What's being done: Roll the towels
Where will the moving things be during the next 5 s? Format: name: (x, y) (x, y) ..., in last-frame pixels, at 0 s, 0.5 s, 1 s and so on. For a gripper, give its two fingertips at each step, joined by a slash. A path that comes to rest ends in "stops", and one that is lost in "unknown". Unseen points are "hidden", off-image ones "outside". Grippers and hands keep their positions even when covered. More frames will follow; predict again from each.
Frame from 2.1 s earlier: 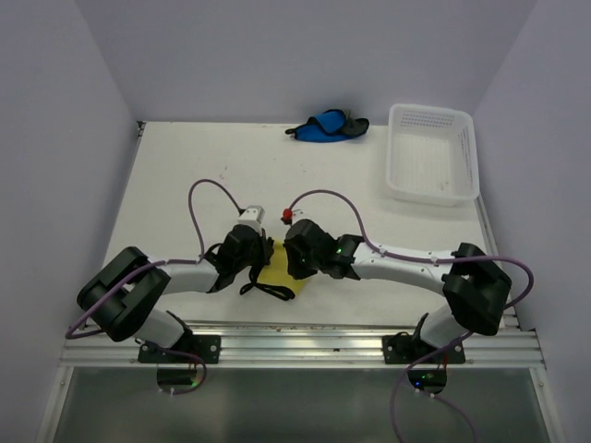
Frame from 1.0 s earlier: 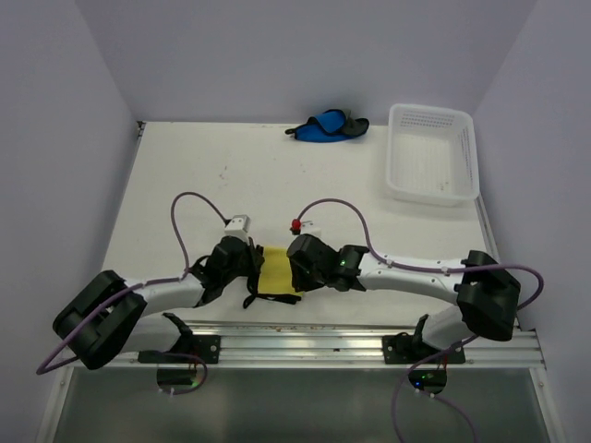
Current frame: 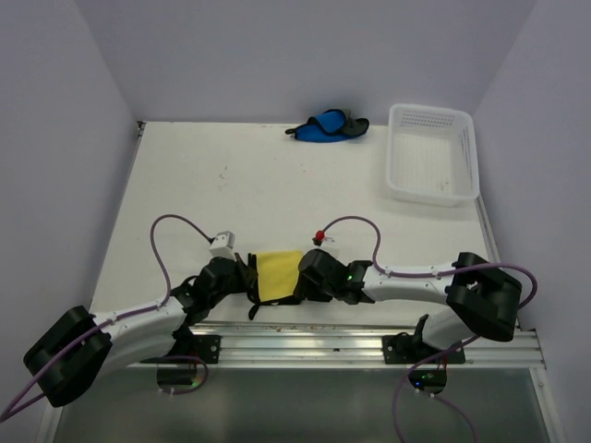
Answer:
robot's left gripper: (256, 272)/(256, 272) (256, 273)/(256, 273) (253, 268)/(253, 268) (271, 243)/(281, 242) (294, 242)/(306, 242) (299, 252)/(311, 253) (295, 254)/(307, 255) (293, 253)/(300, 254) (290, 251)/(301, 253) (291, 254)/(300, 256) (298, 254)/(298, 254)

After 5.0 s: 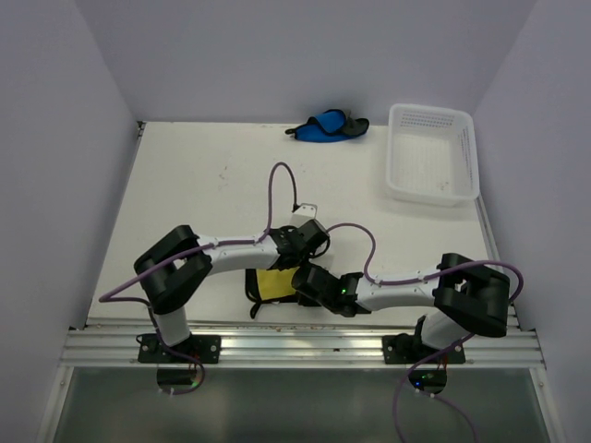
yellow towel with black trim: (274, 278) (274, 278) (274, 279) (274, 280) (270, 285) (267, 290) (263, 292) stops
robot's left gripper: (298, 254)/(298, 254) (286, 251)/(286, 251) (289, 248)/(289, 248) (284, 251)/(284, 251) (279, 257)/(279, 257) (272, 263)/(272, 263) (264, 266)/(264, 266) stops
robot's right gripper: (298, 294)/(298, 294) (305, 291)/(305, 291) (298, 288)/(298, 288) (303, 292)/(303, 292) (298, 302)/(298, 302) (294, 307)/(294, 307) (286, 316)/(288, 312) (293, 311)/(298, 306) (286, 278)/(295, 276) (281, 294)/(292, 293) (282, 302)/(290, 301)

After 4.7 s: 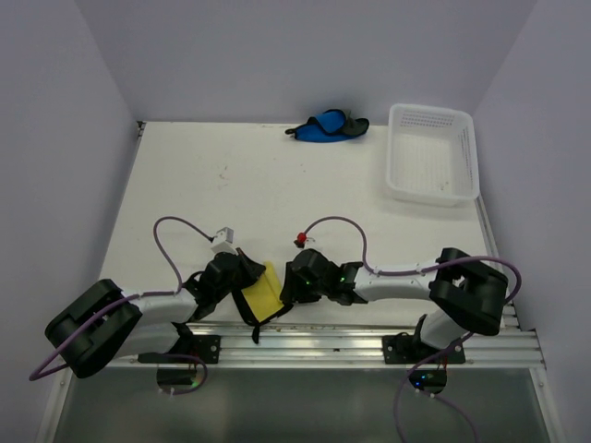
robot's left gripper: (263, 266)/(263, 266) (263, 266)/(263, 266) (261, 266)/(265, 264) (256, 253)/(265, 250) (277, 256)/(284, 253) (272, 263)/(280, 260) (268, 266)/(276, 264) (268, 267)/(277, 266) (265, 268)/(275, 266) (262, 259)/(274, 257) (262, 261)/(274, 259)
robot's right gripper: (280, 297)/(291, 297) (283, 302)/(289, 302) (283, 305)/(283, 305) (287, 305)/(287, 305) (287, 304)/(287, 304) (287, 304)/(287, 304) (285, 304)/(285, 304) (284, 304)/(284, 304) (287, 301)/(287, 301) (287, 304)/(287, 304) (281, 306)/(281, 306)

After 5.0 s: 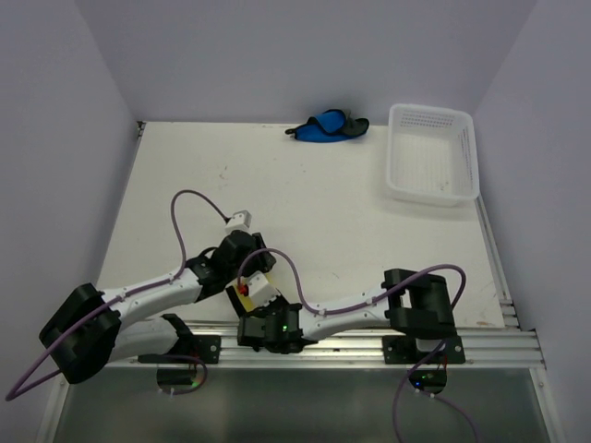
robot's left gripper: (262, 261)/(274, 259) (254, 254)/(266, 251) (247, 249)/(259, 246) (250, 242)/(263, 239) (262, 252)/(273, 250) (272, 259)/(280, 256) (266, 277)/(274, 274) stops
robot's right gripper: (281, 306)/(281, 306) (281, 303)/(281, 303) (285, 294)/(285, 294) (285, 286)/(285, 285) (294, 287)/(294, 287) (293, 288)/(293, 288) (292, 288)/(293, 288) (287, 294)/(291, 288) (287, 301)/(292, 294) (289, 288)/(298, 282) (287, 289)/(299, 283)

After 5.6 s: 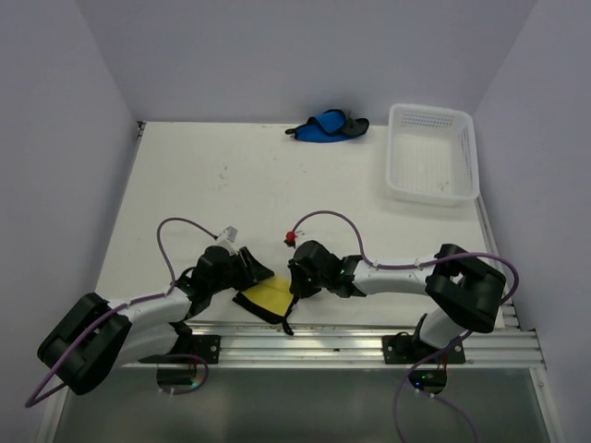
yellow towel with black trim: (267, 297) (264, 292) (262, 289) (259, 290) (259, 292) (258, 295) (257, 297) (255, 299) (254, 300) (253, 299) (257, 291)
robot's left gripper: (264, 275)/(272, 272) (266, 262)/(275, 259) (256, 251)/(266, 248) (249, 247)/(260, 243) (247, 245)/(258, 242) (248, 249)/(261, 246) (240, 268)/(258, 261) (243, 276)/(260, 269) (244, 284)/(262, 279) (243, 281)/(259, 275) (250, 272)/(260, 270)
robot's right gripper: (292, 290)/(293, 290) (288, 293)/(288, 292) (286, 290)/(287, 290) (281, 294)/(281, 294) (282, 296)/(283, 295) (281, 299)/(282, 299) (278, 301)/(278, 300) (277, 302)/(277, 301) (278, 302)/(278, 301) (276, 302)/(276, 302) (278, 297)/(278, 297)

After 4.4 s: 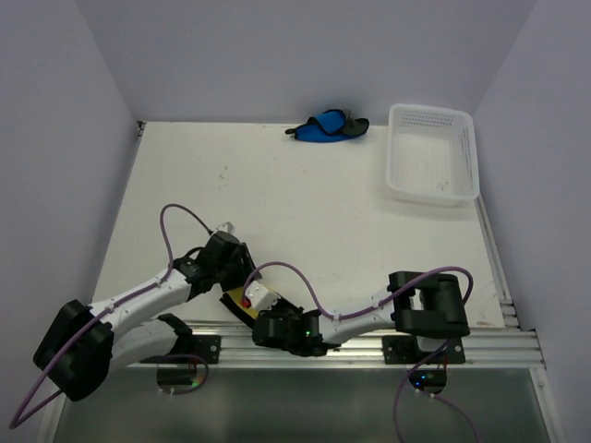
yellow towel with black trim: (252, 300) (256, 292) (261, 284) (265, 275) (262, 275) (260, 274) (260, 272) (261, 269) stops
robot's left gripper: (243, 281)/(259, 275) (250, 273)/(260, 270) (263, 261)/(263, 261) (270, 252)/(270, 252) (267, 252)/(267, 252) (266, 253)/(266, 253) (262, 248)/(262, 248) stops
robot's right gripper: (277, 302)/(277, 302) (278, 298)/(278, 298) (279, 295)/(279, 294) (279, 291)/(279, 291) (271, 294)/(271, 294) (268, 300)/(269, 294) (271, 316)/(276, 306) (292, 268)/(298, 264) (274, 285)/(287, 281) (268, 280)/(284, 275) (264, 274)/(280, 269)

